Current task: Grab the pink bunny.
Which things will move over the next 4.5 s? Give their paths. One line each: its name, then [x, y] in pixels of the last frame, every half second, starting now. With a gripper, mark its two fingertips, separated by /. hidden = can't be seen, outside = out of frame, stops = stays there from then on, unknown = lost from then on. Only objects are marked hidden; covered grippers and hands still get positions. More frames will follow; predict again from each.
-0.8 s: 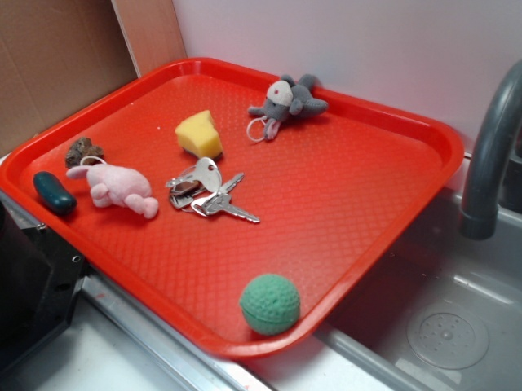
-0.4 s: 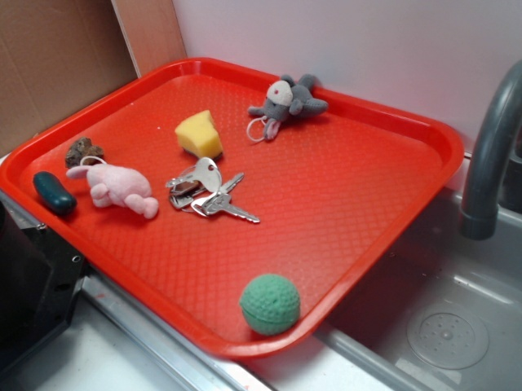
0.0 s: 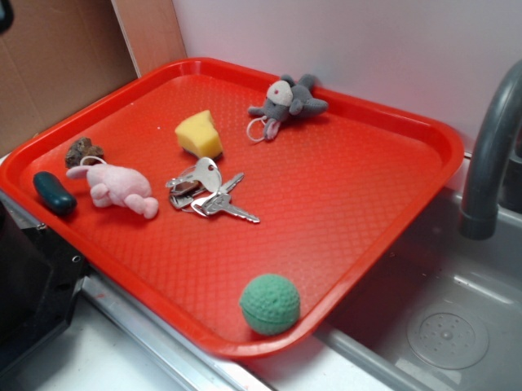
pink plush bunny: [115, 187] [115, 187] [115, 187] [115, 187] [114, 187] [113, 188] [114, 188] [116, 188] [130, 181] [125, 152]
robot's right gripper: [2, 2]/[15, 26] [31, 57]/[15, 87] [48, 86]/[34, 119] [75, 159]/[56, 201] [82, 180]/[62, 223] [82, 180]/[61, 223] [87, 179]/[64, 222] [112, 166]/[90, 206] [143, 176]/[120, 216] [138, 176]/[120, 207]

